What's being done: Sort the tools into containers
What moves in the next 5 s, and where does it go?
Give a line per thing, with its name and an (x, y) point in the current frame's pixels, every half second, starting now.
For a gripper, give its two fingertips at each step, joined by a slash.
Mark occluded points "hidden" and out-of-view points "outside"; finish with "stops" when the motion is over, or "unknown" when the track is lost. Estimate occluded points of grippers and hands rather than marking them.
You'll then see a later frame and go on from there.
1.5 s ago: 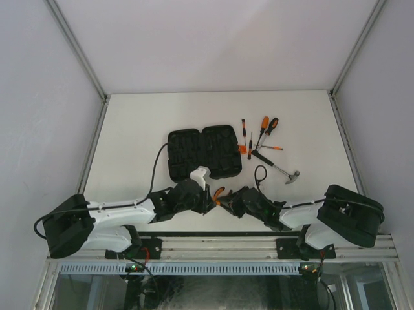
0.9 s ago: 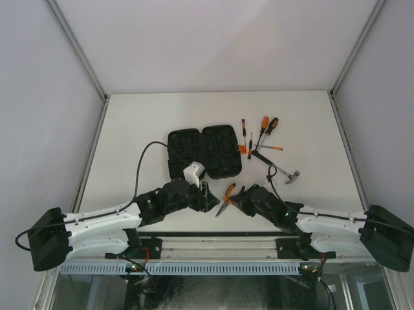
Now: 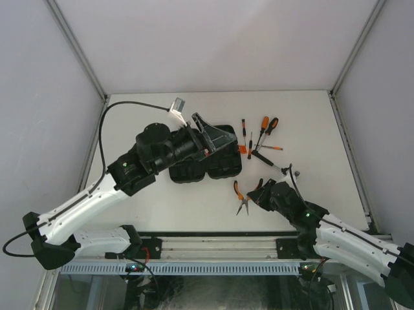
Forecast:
orange-handled pliers: (245, 196) (245, 197) (244, 198) (244, 198) (242, 196) (238, 192) (232, 185) (228, 185) (224, 187) (220, 188) (218, 190)
robot's left gripper: (225, 143)/(235, 136) (221, 138)/(229, 129) (213, 130)/(219, 119) (214, 130)/(220, 119) (212, 150)/(222, 143) (201, 168)/(211, 167) (204, 170)/(212, 170) (208, 169)/(214, 169) (212, 168)/(213, 168) stops
robot's right gripper: (250, 195)/(251, 195) (249, 197)/(251, 198) (248, 197)/(250, 198) (248, 198)/(250, 199) (248, 195)/(250, 196) (243, 192)/(245, 192) (237, 181)/(237, 181) (233, 182)/(234, 182) (227, 183)/(228, 183) (220, 186)/(220, 185) (215, 185)/(221, 181)

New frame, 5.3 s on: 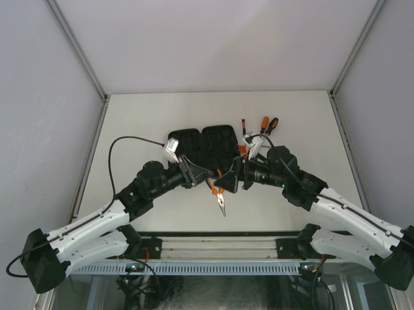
orange-handled pliers: (217, 191) (216, 189) (216, 189) (215, 188) (215, 187) (216, 185) (220, 184) (236, 180) (248, 170) (250, 154) (240, 144)
robot's left gripper: (211, 172)/(213, 172) (208, 172)/(209, 171) (207, 170)/(209, 170) (206, 171)/(207, 170) (205, 171)/(206, 170) (203, 171)/(205, 170) (197, 173)/(205, 170) (189, 174)/(200, 171) (182, 168)/(195, 164) (180, 155)/(193, 150) (174, 152)/(188, 148)
robot's right gripper: (214, 183)/(225, 176) (212, 185)/(229, 176) (204, 189)/(223, 177) (206, 190)/(222, 180) (208, 189)/(221, 181) (209, 188)/(217, 183) (212, 187)/(221, 183) (230, 181)/(239, 178) (243, 172)/(251, 172) (247, 156)/(256, 157) (228, 134)/(236, 135)

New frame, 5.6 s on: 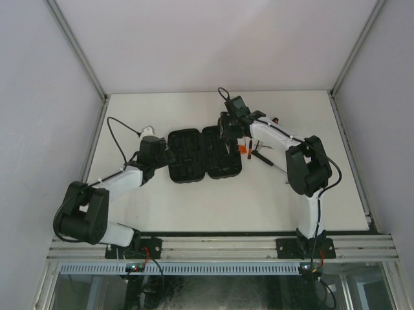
orange-handled pliers: (226, 134) (227, 134) (228, 135) (230, 137) (231, 140) (232, 142) (232, 143) (232, 145) stops
robot's left gripper: (162, 159)/(173, 155) (169, 161)/(173, 159) (174, 162)/(176, 162) stops
robot's right gripper: (223, 136)/(231, 136) (223, 136)/(231, 136) (224, 137)/(232, 137) (226, 138)/(233, 137) (228, 143)/(235, 143) (228, 145)/(236, 144) (230, 146)/(237, 145) (229, 147)/(238, 146) (231, 144)/(239, 143) (228, 143)/(237, 141) (229, 147)/(236, 145)

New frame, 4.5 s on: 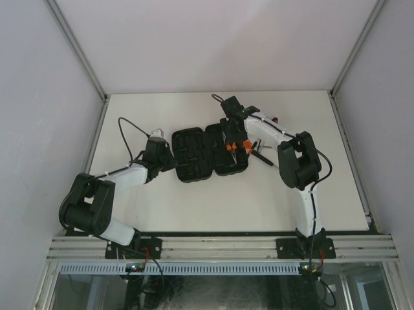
robot's left gripper: (175, 162)/(176, 162) (175, 162)/(176, 162) (175, 162)/(176, 162) (175, 162)/(176, 162) (175, 162)/(176, 162) (175, 163)/(176, 162) (173, 161)/(174, 160) (171, 162)/(172, 162) (171, 172)/(172, 171) (169, 178)/(173, 177) (173, 169)/(178, 167)
robot's right gripper: (228, 144)/(237, 142) (229, 147)/(236, 145) (229, 148)/(236, 146) (229, 146)/(238, 144) (230, 145)/(236, 143) (231, 149)/(234, 148) (230, 149)/(233, 149) (230, 135)/(241, 133) (237, 142)/(252, 139) (240, 145)/(252, 144) (240, 150)/(251, 149)

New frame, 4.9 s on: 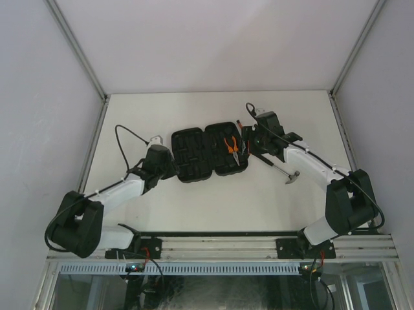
orange-handled pliers: (232, 149) (232, 149) (231, 151) (231, 160) (235, 167) stops
open black tool case: (210, 152) (209, 153) (209, 155) (208, 164) (211, 169) (212, 170) (212, 170) (211, 171) stops
orange hex key set: (247, 144) hidden hidden hidden hidden hidden (250, 163) stops
robot's left gripper: (173, 170)/(178, 168) (176, 167)/(179, 166) (176, 167)/(176, 167) (177, 182)/(178, 182) (178, 185)/(178, 185) (178, 185)/(178, 185) (178, 185)/(178, 185) (176, 187)/(177, 186) (168, 189)/(174, 187) (169, 189)/(175, 187) (173, 189)/(177, 188)
robot's right gripper: (240, 150)/(251, 149) (238, 152)/(249, 151) (236, 154)/(246, 153) (235, 162)/(245, 160) (234, 167)/(242, 165) (233, 165)/(240, 164) (234, 165)/(240, 164) (233, 164)/(239, 163) (233, 164)/(238, 162) (231, 168)/(237, 166) (233, 169)/(237, 168)

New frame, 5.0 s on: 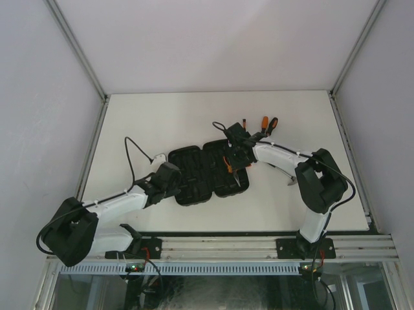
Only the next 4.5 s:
robot's right gripper: (233, 169)/(237, 168) (231, 173)/(239, 170) (230, 164)/(242, 161) (233, 163)/(239, 162) (235, 164)/(240, 162) (228, 164)/(238, 161) (228, 168)/(238, 165) stops

